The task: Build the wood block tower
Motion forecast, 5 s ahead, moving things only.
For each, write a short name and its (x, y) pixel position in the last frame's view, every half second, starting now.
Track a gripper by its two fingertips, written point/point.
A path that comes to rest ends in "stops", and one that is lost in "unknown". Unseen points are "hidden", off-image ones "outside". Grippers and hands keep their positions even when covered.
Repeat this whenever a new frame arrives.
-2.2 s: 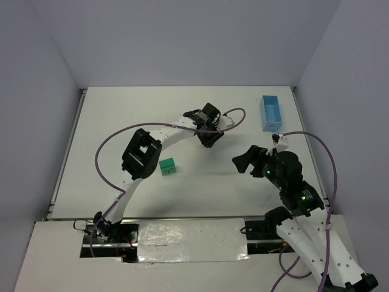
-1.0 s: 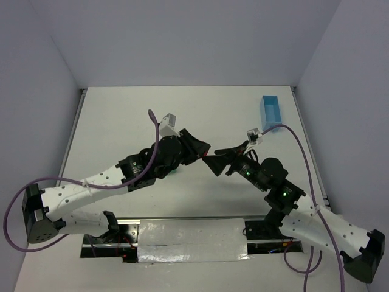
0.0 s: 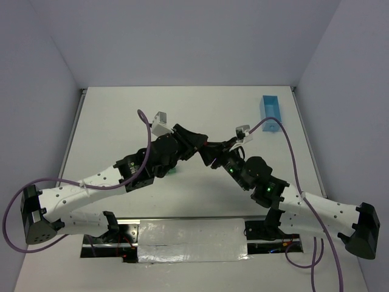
red roof-shaped block: (202, 144) hidden (204, 154) (200, 177) (198, 178) (196, 177) (190, 176) (183, 171) (176, 164) (174, 162) (172, 163)
robot's left gripper: (201, 141)/(206, 136) (197, 145)/(213, 138) (186, 143)/(205, 144) (182, 162)/(195, 167) (195, 175)/(200, 176) (195, 174)/(197, 175) (189, 174)/(191, 173) (180, 169)/(182, 168) (173, 161)/(175, 160) (171, 159)/(173, 157) (169, 162)/(171, 160)
robot's right gripper: (197, 144)/(202, 142) (194, 147)/(200, 143) (199, 158)/(203, 152) (201, 184)/(202, 174) (198, 185)/(199, 175) (196, 183)/(196, 174) (190, 182)/(192, 163) (190, 179)/(191, 162) (186, 155)/(198, 146) (181, 149)/(192, 147) (183, 174)/(187, 150)

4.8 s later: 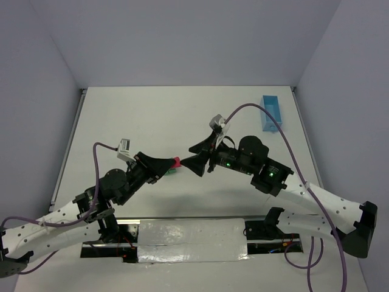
red roof-shaped block: (173, 162) (170, 164) (167, 165) (166, 166) (166, 166) (168, 155) (168, 150) (164, 154) (164, 157) stops
robot's left gripper: (171, 161)/(173, 159) (166, 163)/(168, 161) (164, 164)/(166, 162) (164, 165)/(166, 163) (160, 167)/(167, 161) (113, 163)/(131, 154) (102, 162)/(125, 160) (101, 163)/(124, 160) stops
robot's right gripper: (180, 160)/(188, 149) (176, 169)/(175, 150) (171, 171)/(167, 160) (169, 171)/(165, 158) (169, 169)/(167, 161) (168, 152)/(166, 145) (171, 152)/(169, 145) (166, 159)/(163, 153) stops

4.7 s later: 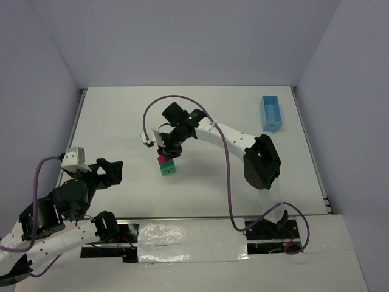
robot's right gripper: (165, 160)/(163, 154) (165, 162)/(163, 156) (166, 163)/(164, 157) (165, 164)/(163, 158) (167, 170)/(161, 153) (165, 169)/(159, 151) (159, 153)/(159, 132) (162, 158)/(159, 140) (164, 162)/(161, 147) (164, 164)/(161, 149) (164, 165)/(162, 150)

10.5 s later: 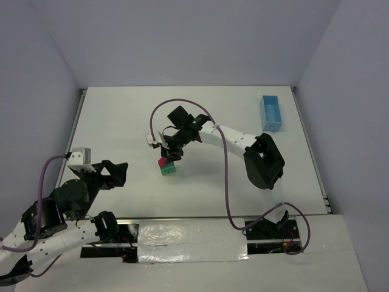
robot's right gripper: (164, 164)/(162, 157) (164, 164)/(161, 157) (163, 167)/(157, 148) (163, 163)/(160, 142) (165, 168)/(161, 151) (165, 170)/(160, 155) (164, 169)/(161, 157) (164, 170)/(161, 157) stops

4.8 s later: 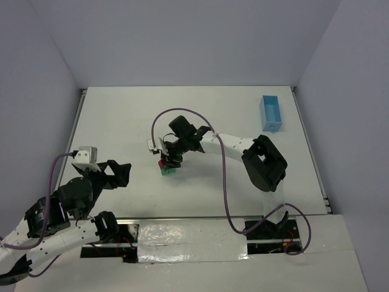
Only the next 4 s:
robot's left gripper: (107, 163)/(130, 163) (107, 163)/(129, 163) (107, 163)/(129, 163) (107, 163)/(129, 163) (106, 162)/(129, 163) (89, 159)/(111, 149) (74, 160)/(96, 148) (80, 158)/(103, 148) (81, 158)/(104, 148)
robot's right gripper: (164, 169)/(161, 159) (165, 170)/(163, 162) (165, 170)/(163, 161) (166, 175)/(161, 157) (170, 159)/(170, 138) (236, 149)/(257, 148) (259, 155)/(280, 160) stops

